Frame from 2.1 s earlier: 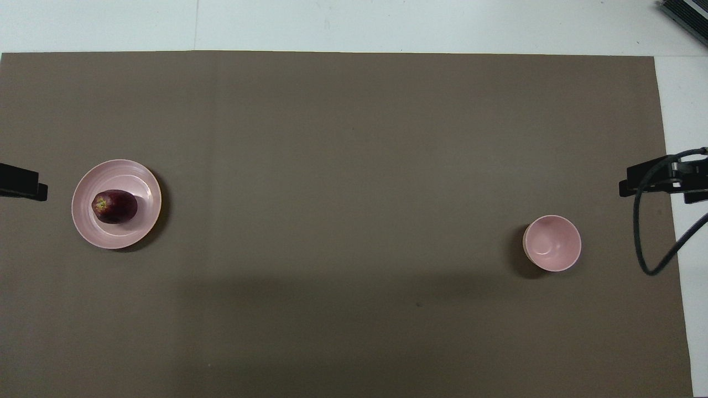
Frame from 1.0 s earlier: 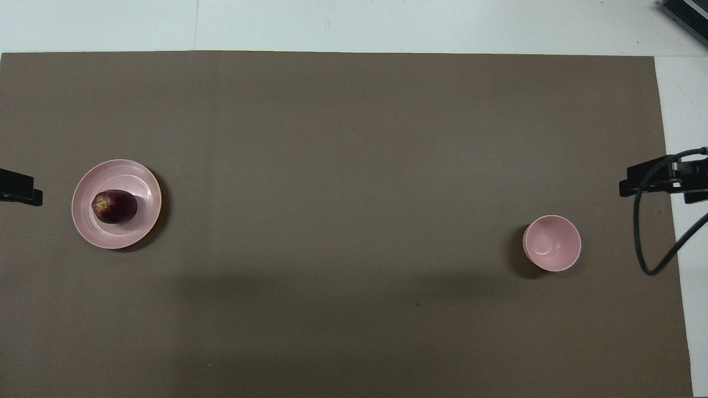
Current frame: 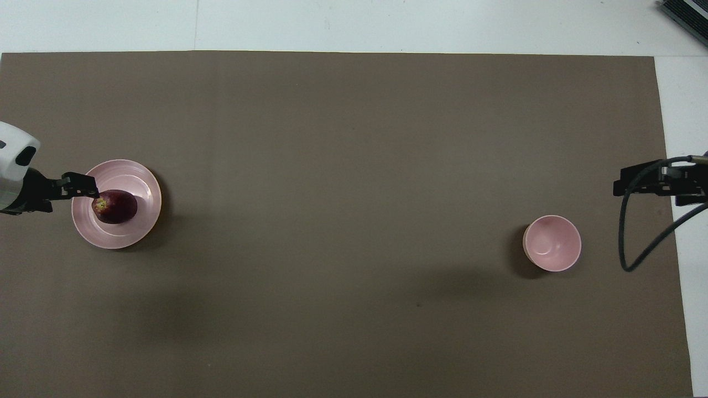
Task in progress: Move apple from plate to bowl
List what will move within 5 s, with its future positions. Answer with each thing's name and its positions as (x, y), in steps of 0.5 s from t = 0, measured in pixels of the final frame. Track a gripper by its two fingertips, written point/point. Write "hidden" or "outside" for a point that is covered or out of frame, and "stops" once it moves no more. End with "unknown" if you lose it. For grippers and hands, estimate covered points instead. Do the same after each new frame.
dark red apple: (114, 207) (114, 207) (114, 207) (118, 200) (131, 184) (151, 168) (185, 170) (242, 179) (289, 185) (304, 187) (305, 186)
robot's left gripper: (94, 192)/(49, 205) (122, 197)/(83, 212) (130, 200)/(95, 212) (135, 194)/(107, 207) (141, 170)/(121, 188) (155, 147)/(149, 172) (176, 160)/(173, 183) (233, 171)/(230, 193) (303, 172)/(295, 192) (310, 176)/(302, 195) (310, 173)/(301, 193)
robot's right gripper: (676, 198)/(617, 189) (664, 204)/(606, 195) (664, 205)/(606, 197) (650, 198)/(592, 192) (584, 209)/(535, 202) (484, 223)/(442, 204) (405, 224)/(375, 184) (359, 218)/(348, 164) (336, 209)/(335, 152) (319, 212)/(318, 157) (312, 208)/(311, 167)

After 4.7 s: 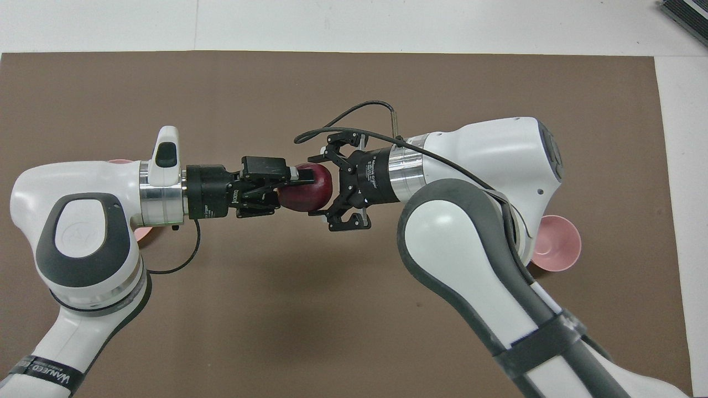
dark red apple: (305, 187) (305, 186) (320, 182) (410, 176) (495, 182) (554, 213) (565, 241) (553, 244) stops
robot's left gripper: (310, 174)/(301, 194) (310, 173)/(301, 193) (298, 167)/(287, 197) (251, 167)/(222, 195) (199, 193)/(151, 208) (109, 193)/(53, 197) (76, 168)/(13, 172) (67, 186)/(1, 189) (62, 187)/outside stops
robot's right gripper: (312, 212)/(311, 162) (312, 208)/(311, 167) (326, 203)/(324, 164) (392, 191)/(383, 156) (514, 189)/(494, 160) (572, 216)/(542, 200) (578, 244)/(550, 229) (574, 244)/(542, 229) (616, 215)/(571, 202) (634, 178)/(582, 177) (646, 170)/(588, 182)

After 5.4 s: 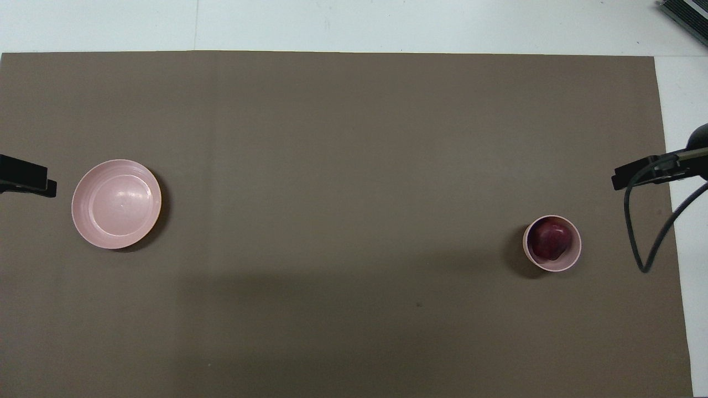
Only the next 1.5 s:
robot's right gripper: (676, 173)/(617, 182) (693, 188)/(634, 194) stops

